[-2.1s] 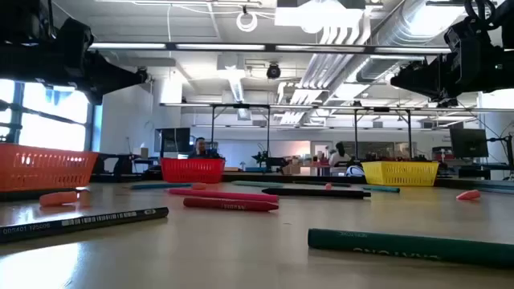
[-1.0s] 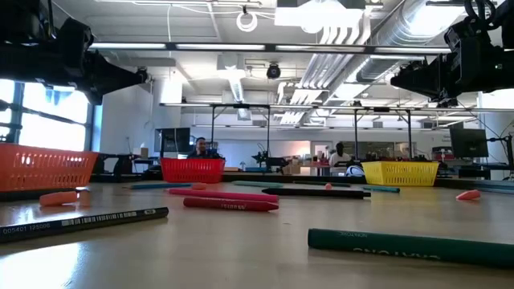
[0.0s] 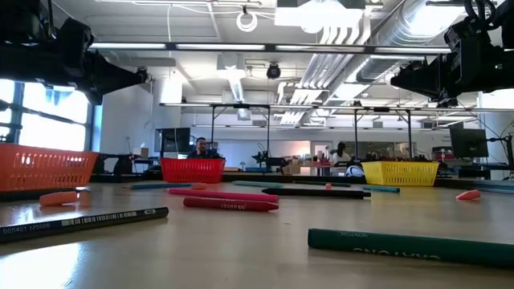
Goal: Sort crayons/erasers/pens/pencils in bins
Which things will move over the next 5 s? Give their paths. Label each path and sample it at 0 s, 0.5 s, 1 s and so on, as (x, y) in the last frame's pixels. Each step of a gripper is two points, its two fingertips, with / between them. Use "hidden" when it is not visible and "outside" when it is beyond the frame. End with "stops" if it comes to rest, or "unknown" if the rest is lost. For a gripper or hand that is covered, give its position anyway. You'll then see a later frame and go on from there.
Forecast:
pink cap eraser: (198, 186) (198, 186) (198, 186) (198, 186) (198, 186) (198, 186) (198, 186) (198, 186) (198, 186) (201, 170) (204, 153)
robot's left gripper: (140, 79)/(140, 79) (141, 74)/(141, 74) (141, 40)/(141, 40) (162, 65)/(162, 65) (173, 112)/(173, 112) (202, 96)/(202, 96) (202, 118)/(202, 118) (220, 131)/(220, 131) (208, 164)/(208, 165) (199, 189)/(198, 191) (199, 165)/(199, 166)

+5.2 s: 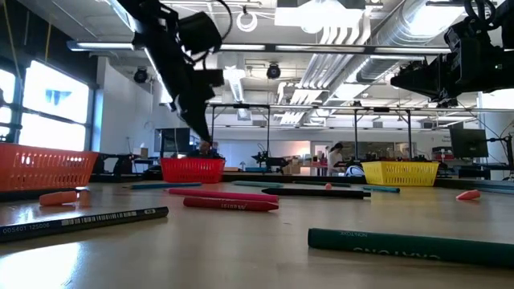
robot's left gripper: (205, 135)/(205, 135) (193, 150)/(193, 150) (189, 169)/(189, 169) (189, 166)/(192, 167) (188, 158)/(192, 160) (204, 134)/(207, 134) (225, 94)/(225, 94) (199, 85)/(199, 85) (198, 87)/(198, 87) stops
robot's right gripper: (391, 83)/(391, 83) (391, 83)/(391, 83) (391, 83)/(391, 83) (391, 83)/(391, 83) (391, 83)/(391, 83) (391, 83)/(391, 83) (391, 73)/(391, 73) (388, 72)/(388, 72) (371, 99)/(371, 99) (370, 134)/(370, 134) (377, 169)/(380, 169)

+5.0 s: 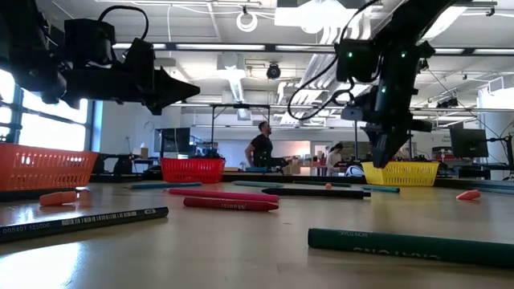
green pencil: (381, 189) (382, 184) (383, 179) (385, 167) (408, 129) hidden hidden hidden hidden hidden hidden
robot's right gripper: (377, 169)/(380, 169) (377, 189)/(384, 188) (381, 192)/(382, 192) (383, 168)/(384, 168) (400, 132)/(401, 132) outside outside outside outside outside outside

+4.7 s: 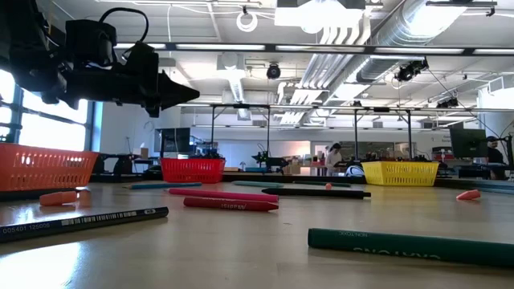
pink pencil: (222, 194) (222, 194) (222, 194) (222, 194) (222, 194) (222, 194) (222, 194) (222, 194) (220, 194) (215, 194) (209, 194)
robot's left gripper: (197, 93)/(197, 93) (197, 93)/(197, 93) (198, 100)/(198, 100) (202, 101)/(202, 101) (221, 103)/(221, 103) (232, 104)/(232, 104) (205, 138)/(205, 138) (214, 142)/(212, 141) (217, 187)/(213, 190) (214, 190)/(212, 192) (208, 194)/(204, 196)
robot's right gripper: outside outside (392, 70)/(392, 70) (326, 94)/(326, 94) (330, 97)/(330, 97) (325, 92)/(325, 92) (324, 83)/(324, 83) (311, 80)/(311, 80) stops

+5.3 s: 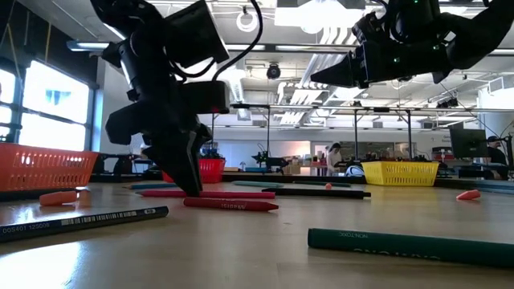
pink pencil: (206, 194) (201, 187) (196, 180) (189, 179) (181, 185) (181, 185) (181, 185) (181, 185) (188, 185) (183, 179) (164, 159)
robot's left gripper: (196, 199)/(194, 200) (184, 193)/(184, 193) (183, 127)/(183, 127) (141, 87)/(141, 87) (181, 122)/(181, 122) (189, 168)/(193, 167) (179, 173)/(185, 172) (173, 184)/(180, 185) (170, 186)/(171, 187) (163, 186)/(163, 186) (157, 166)/(158, 166)

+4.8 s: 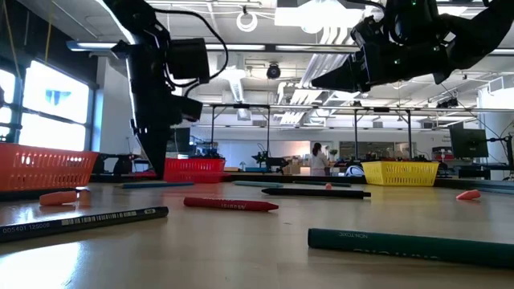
pink pencil: (177, 174) (145, 136) hidden hidden hidden hidden hidden hidden hidden hidden hidden
robot's left gripper: (162, 171)/(162, 171) (138, 141)/(138, 141) (62, 101)/(62, 101) (40, 116)/(40, 116) (69, 111)/(69, 111) (149, 104)/(149, 104) (186, 130)/(186, 130) (200, 136)/(200, 136) (199, 110)/(199, 110) (194, 118)/(194, 118) (176, 130)/(176, 130)
robot's right gripper: (311, 84)/(311, 84) (312, 88)/(312, 88) (313, 91)/(313, 91) (313, 90)/(313, 90) (313, 90)/(313, 90) (312, 86)/(312, 86) (310, 78)/(310, 78) (313, 94)/(313, 94) (288, 95)/(288, 95) (270, 147)/(271, 147) (256, 138)/(263, 141)

